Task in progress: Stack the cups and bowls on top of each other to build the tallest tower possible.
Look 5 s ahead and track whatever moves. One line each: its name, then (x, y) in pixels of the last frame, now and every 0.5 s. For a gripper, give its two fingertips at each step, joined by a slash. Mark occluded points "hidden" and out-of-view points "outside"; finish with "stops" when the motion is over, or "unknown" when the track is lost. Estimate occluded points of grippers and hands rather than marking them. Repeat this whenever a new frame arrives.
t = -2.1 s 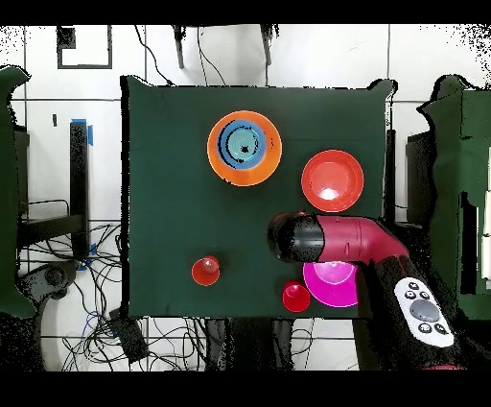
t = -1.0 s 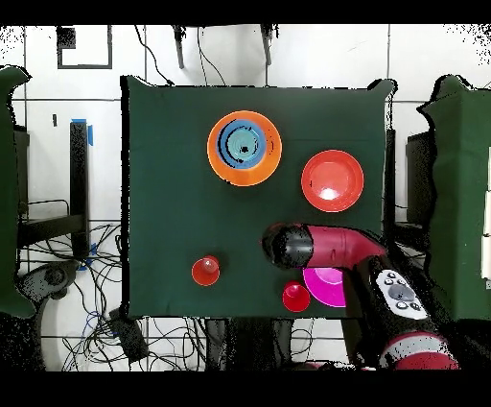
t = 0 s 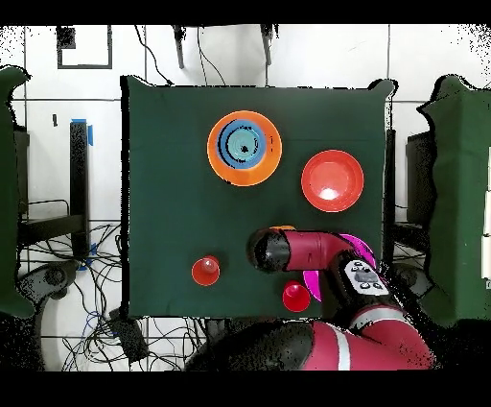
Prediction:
small orange cup: (282, 239) (282, 239) (282, 239) hidden hidden hidden hidden hidden hidden (306, 205) (291, 189)
gripper: (265, 242)/(271, 240) (265, 243)/(271, 241) (270, 244)/(275, 242) (298, 240)/(298, 240) (313, 234)/(313, 234) (312, 231)/(312, 231) (303, 227)/(303, 227) (307, 226)/(307, 226) (306, 220)/(306, 220) (289, 208)/(289, 208) (272, 193)/(272, 193)

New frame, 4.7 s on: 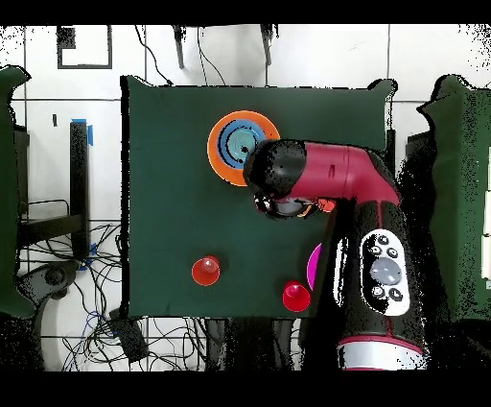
small orange cup: (302, 200) (286, 184) (278, 176) (275, 168) (270, 162) (260, 156) (257, 150) (257, 150) (257, 144) (253, 137) (245, 137)
gripper: (285, 204)/(285, 204) (268, 189)/(268, 189) (258, 182)/(258, 182) (256, 173)/(256, 173) (249, 169)/(249, 169) (237, 163)/(237, 163) (236, 156)/(236, 156) (238, 157)/(238, 157) (239, 151)/(239, 151) (233, 142)/(233, 142) (223, 140)/(223, 140)

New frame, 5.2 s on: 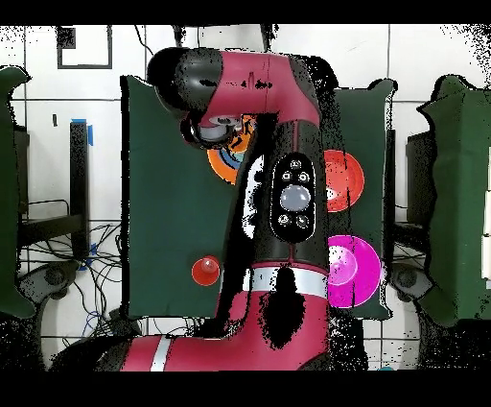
small orange cup: (242, 137) (247, 137) (249, 137) (246, 137) (243, 138) (242, 139) (241, 140) (240, 144) stops
gripper: (222, 141)/(222, 141) (229, 142)/(229, 142) (233, 142)/(233, 142) (228, 141)/(228, 141) (225, 142)/(225, 142) (225, 143)/(225, 143) (225, 144)/(225, 144) (226, 148)/(226, 148) (227, 148)/(227, 148) (228, 148)/(228, 148) (224, 152)/(224, 152)

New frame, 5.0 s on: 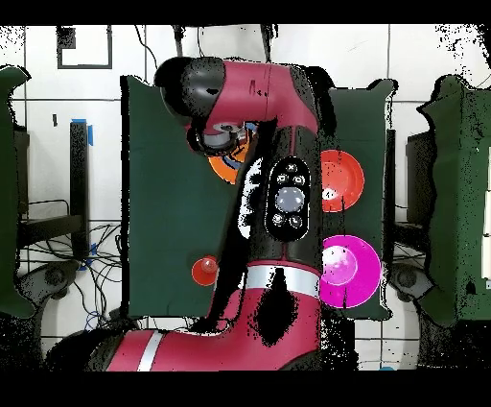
small orange cup: (240, 147) (229, 149) (229, 147) (228, 151) (226, 158) (222, 168) (209, 177) (215, 179) (229, 176) (236, 174) (237, 170)
small blue bowl: (244, 144) (234, 146) (225, 160) (224, 162) (224, 164) (224, 164) hidden hidden (224, 167) stops
gripper: (226, 150)/(226, 150) (215, 154)/(215, 154) (217, 152)/(217, 152) (217, 154)/(217, 154) (216, 161)/(216, 161) (212, 170)/(212, 170) (202, 179)/(202, 179) (204, 179)/(204, 179) (218, 174)/(218, 174) (225, 176)/(225, 176) (225, 172)/(225, 172)

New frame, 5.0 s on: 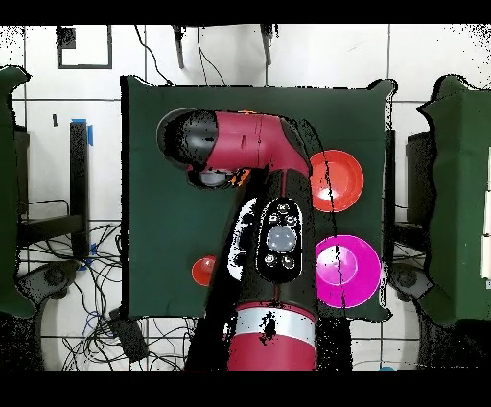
small orange cup: (237, 170) (237, 163) (237, 159) (238, 154) (239, 151) (239, 150) hidden hidden (245, 151) stops
small blue bowl: (224, 164) (222, 161) (219, 159) (217, 156) (216, 155) (215, 154) (213, 154) hidden hidden hidden (190, 187)
gripper: (225, 172)/(225, 172) (226, 162)/(226, 162) (226, 158)/(226, 158) (221, 155)/(232, 153) (218, 151)/(235, 148) (217, 146)/(234, 142) (208, 144)/(224, 140) (191, 147)/(206, 142) (196, 150)/(212, 145) (213, 160)/(227, 154) (211, 168)/(223, 161)

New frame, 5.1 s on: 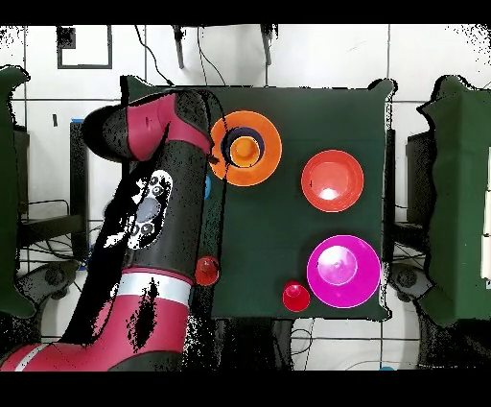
small blue bowl: (190, 187) (201, 186) (199, 187) hidden hidden (199, 187) (199, 187) (199, 187) (199, 187) (199, 184) (198, 175)
gripper: (212, 165)/(217, 163) (211, 162)/(211, 162) (202, 164)/(215, 158) (181, 175)/(197, 172) (155, 190)/(172, 193) (172, 201)/(188, 205) (177, 215)/(192, 216) (175, 224)/(190, 225) (180, 223)/(194, 223) (178, 209)/(193, 209) (175, 191)/(190, 190)

